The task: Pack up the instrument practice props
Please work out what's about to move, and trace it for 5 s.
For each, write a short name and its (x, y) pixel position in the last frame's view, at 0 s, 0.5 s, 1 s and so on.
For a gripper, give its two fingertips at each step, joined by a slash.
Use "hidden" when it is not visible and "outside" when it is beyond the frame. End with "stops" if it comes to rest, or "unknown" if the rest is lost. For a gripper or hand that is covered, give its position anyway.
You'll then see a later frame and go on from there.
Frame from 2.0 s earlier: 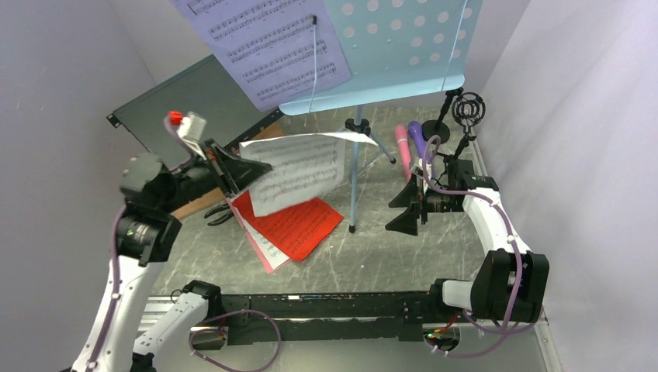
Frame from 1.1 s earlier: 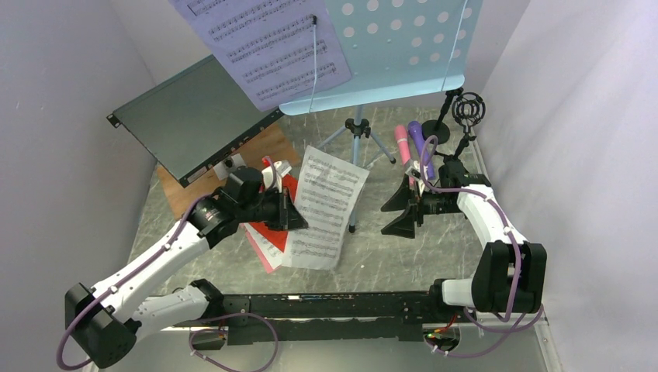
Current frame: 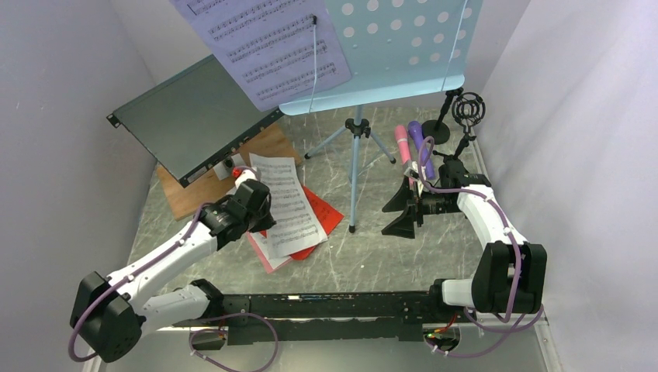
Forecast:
purple sheet music page: (269, 39) (269, 39) (269, 39) (269, 39) (269, 39) (269, 39) (270, 39) (271, 39) (271, 39) (268, 39) (256, 40)
robot's left gripper: (271, 219)/(272, 219) (258, 218)/(269, 215) (256, 213)/(281, 212) (260, 189)/(288, 193) (252, 148)/(277, 153) (235, 101)/(261, 107) (235, 67)/(248, 76) (237, 63)/(241, 71) (238, 63)/(241, 69) (244, 65)/(244, 65) (229, 66)/(229, 66)

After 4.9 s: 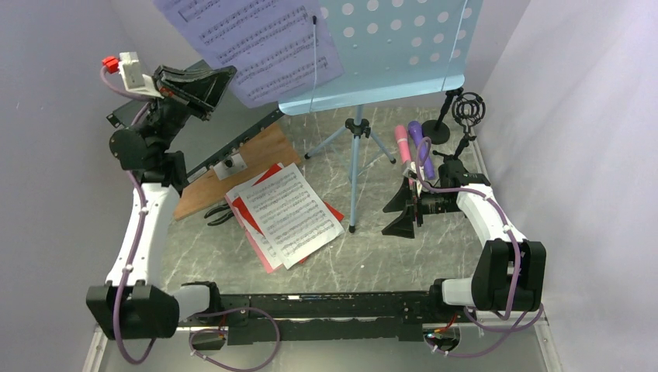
purple sheet music page: (257, 38) (245, 59) (233, 94) (232, 117) (234, 130) (239, 143) (239, 160) (247, 178) (260, 201) (275, 221) (284, 224)
robot's left gripper: (233, 66)/(233, 66) (212, 68)/(212, 68) (202, 78)/(202, 78) (199, 89)/(199, 89) (199, 100)/(199, 100) (199, 112)/(199, 112) (197, 132)/(197, 132) (202, 150)/(202, 150) (224, 165)/(224, 165) (251, 174)/(251, 174) (264, 187)/(264, 187)

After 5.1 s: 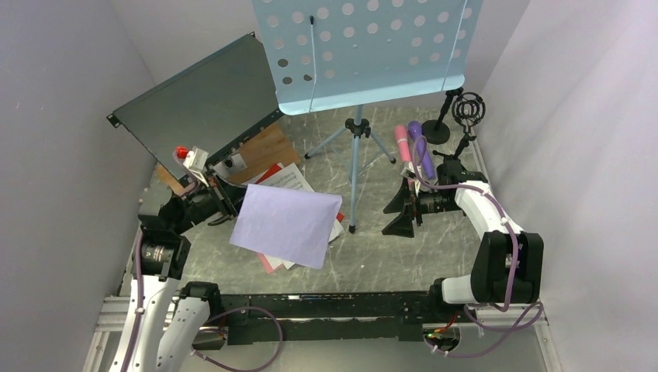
purple sheet music page: (287, 225) (298, 224) (304, 217) (296, 209) (292, 212) (290, 216) (289, 221) (293, 221) stops
robot's left gripper: (264, 190)/(264, 190) (277, 206)/(277, 206) (282, 213)/(282, 213) (278, 214)/(278, 214) (273, 217)/(273, 217) (266, 218)/(268, 218) (255, 222)/(261, 221) (246, 220)/(261, 218) (248, 215)/(277, 213) (266, 209)/(292, 210) (284, 204)/(305, 206)

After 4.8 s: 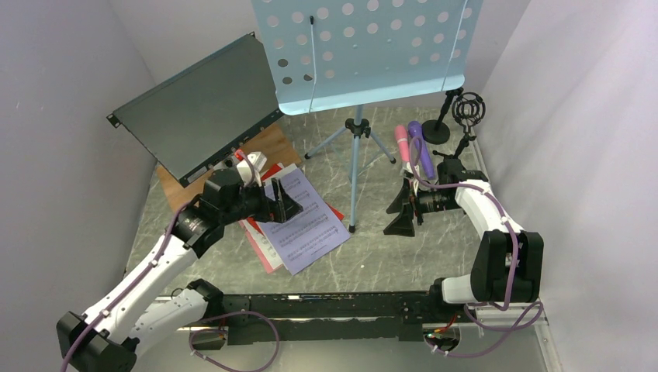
robot's left gripper: (279, 205)/(301, 208) (302, 208)/(322, 214) (322, 198)/(344, 209) (322, 198)/(345, 207) (317, 201)/(340, 209) (313, 204)/(337, 211) (310, 206)/(334, 213) (309, 207)/(333, 215) (308, 207)/(332, 215) stops
robot's right gripper: (384, 231)/(386, 211) (388, 222)/(395, 203) (383, 182)/(396, 168) (366, 137)/(376, 138) (366, 131)/(369, 130) (365, 134)/(366, 132) (364, 133)/(365, 129) (368, 161)/(372, 143) (386, 157)/(396, 150) (375, 131)/(377, 147) (366, 120)/(365, 133)

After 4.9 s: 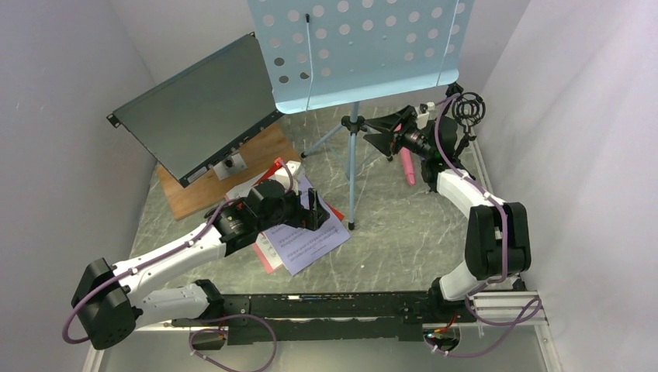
robot's right gripper: (366, 121)/(365, 135) (363, 124)/(363, 130) (364, 123)/(364, 123) (360, 129)/(363, 130) (360, 128)/(362, 128) (362, 129)/(362, 129) (363, 130)/(364, 127) (363, 139)/(368, 125) (372, 154)/(388, 130) (387, 135)/(392, 142) (363, 118)/(361, 133)

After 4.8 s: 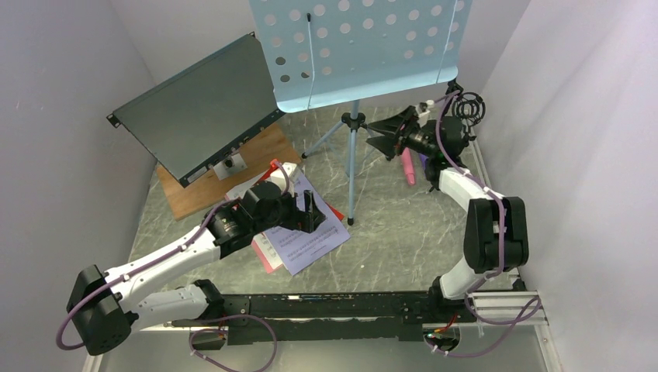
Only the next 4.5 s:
robot's right gripper: (369, 124)/(367, 139) (364, 116)/(361, 128) (363, 122)/(362, 125) (361, 125)/(362, 125) (360, 127)/(362, 125) (367, 129)/(368, 129) (370, 145)/(373, 141) (363, 142)/(372, 132) (361, 130)/(367, 122) (361, 128)/(363, 127)

